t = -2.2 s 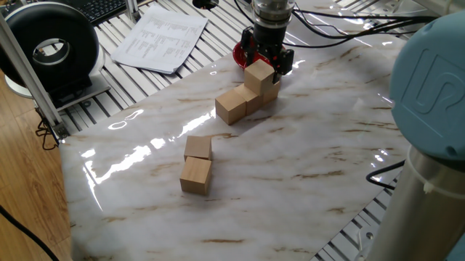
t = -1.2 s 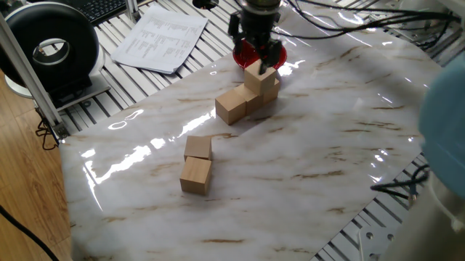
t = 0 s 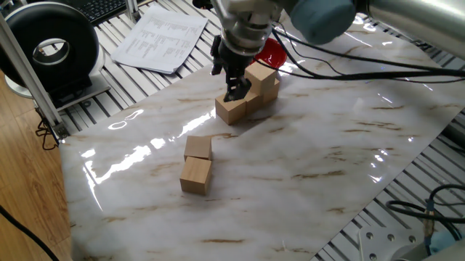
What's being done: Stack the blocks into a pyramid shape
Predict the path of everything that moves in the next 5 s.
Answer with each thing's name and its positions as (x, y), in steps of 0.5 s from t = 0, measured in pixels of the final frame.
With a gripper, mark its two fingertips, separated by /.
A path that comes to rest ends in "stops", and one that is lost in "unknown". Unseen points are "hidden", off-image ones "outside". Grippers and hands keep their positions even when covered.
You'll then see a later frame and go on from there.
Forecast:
gripper: (227, 101)/(216, 78) (234, 112)/(226, 94) (230, 120)/(226, 106) (222, 115)/(222, 114) (223, 112)/(223, 111) (221, 111)/(221, 111) (228, 104)/(228, 104) (232, 104)/(232, 104) (236, 105)/(236, 104) (248, 101)/(248, 100) (244, 97)/(244, 97)

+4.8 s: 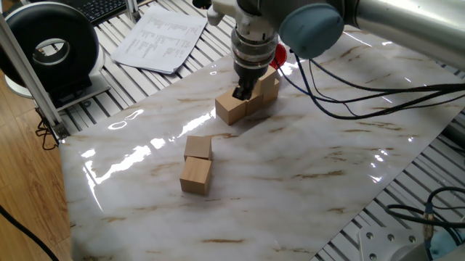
gripper: (247, 99)/(247, 98) (233, 96)/(233, 95) (228, 95)/(228, 95) (224, 97)/(224, 97) (208, 105)/(208, 104) (196, 110)/(196, 110) (184, 106)/(184, 106) (178, 113)/(177, 113) (192, 127)/(192, 127) (199, 136)/(199, 136) (194, 139)/(193, 139)

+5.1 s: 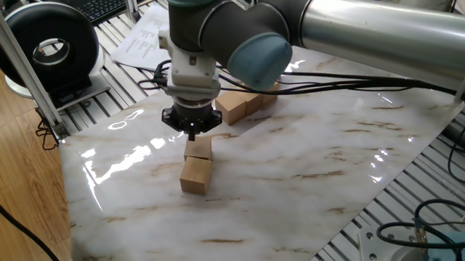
gripper: (193, 139)/(193, 139) (191, 141)/(190, 141) (187, 140)/(187, 140) (185, 137)/(185, 137) (176, 117)/(176, 116) (176, 112)/(175, 112) (172, 118)/(171, 118) (169, 109)/(168, 109) (172, 106)/(172, 106) (174, 109)/(174, 108) (164, 113)/(164, 112)

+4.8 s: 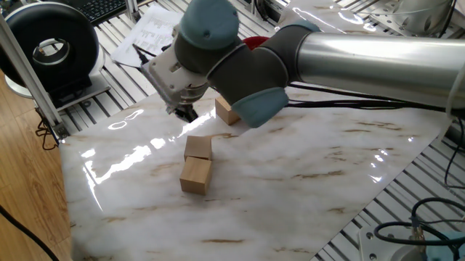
gripper: (172, 113)/(171, 112) (167, 112)/(167, 111) (173, 118)/(173, 117) (181, 112)/(181, 112) (178, 126)/(178, 125) (175, 142)/(175, 142) (175, 146)/(174, 146) (180, 152)/(180, 152) (182, 152)/(182, 151) (182, 151)/(182, 151) (187, 152)/(187, 152)

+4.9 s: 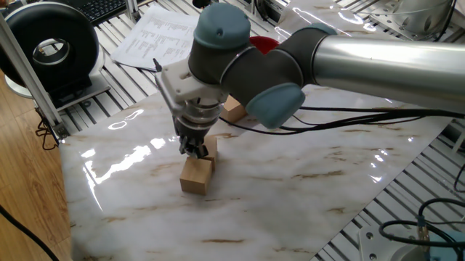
wooden cube block: (203, 153) (208, 152) (213, 152) (212, 152) (215, 152) (217, 151) stops
gripper: (186, 152)/(185, 152) (193, 151)/(192, 151) (198, 150)/(198, 149) (194, 149)/(193, 149) (193, 151)/(193, 150) (198, 151)/(197, 150) (196, 147)/(196, 147) (205, 129)/(205, 128) (201, 123)/(201, 119) (198, 137)/(199, 105) (201, 141)/(198, 109)

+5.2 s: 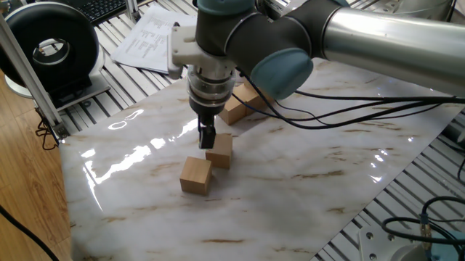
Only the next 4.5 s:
gripper: (204, 147)/(201, 115) (213, 155)/(209, 125) (221, 158)/(215, 129) (223, 158)/(219, 129) (223, 160)/(221, 131) (222, 162)/(221, 133) (221, 163)/(220, 136) (221, 160)/(220, 140) (219, 158)/(219, 139) (217, 149)/(217, 145)

